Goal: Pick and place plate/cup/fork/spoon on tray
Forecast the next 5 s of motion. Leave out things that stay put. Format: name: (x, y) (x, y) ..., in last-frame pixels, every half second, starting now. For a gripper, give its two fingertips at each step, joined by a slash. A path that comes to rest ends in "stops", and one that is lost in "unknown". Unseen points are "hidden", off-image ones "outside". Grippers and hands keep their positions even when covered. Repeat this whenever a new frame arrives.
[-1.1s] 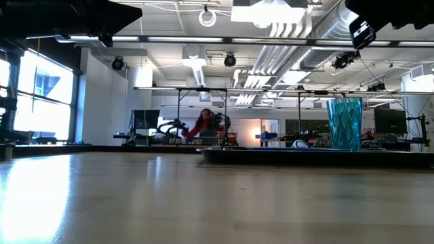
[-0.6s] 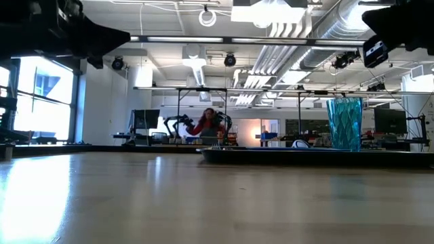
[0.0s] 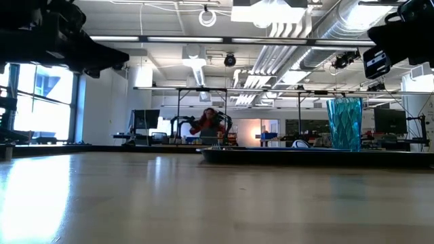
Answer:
robot's left gripper: (129, 56)/(129, 56) (114, 50)/(114, 50) (108, 36)/(108, 36) (100, 3)/(100, 3) (103, 30)/(103, 30) (105, 50)/(105, 50) (105, 56)/(105, 56) stops
robot's right gripper: (364, 48)/(364, 48) (365, 58)/(365, 58) stops

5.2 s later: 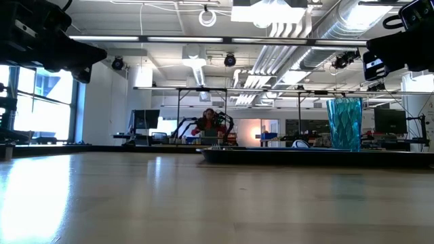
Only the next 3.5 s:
robot's left gripper: (105, 55)/(105, 55) (105, 55)/(105, 55) (105, 56)/(105, 56) (104, 62)/(104, 62) (104, 69)/(104, 69) (104, 79)/(104, 79) stops

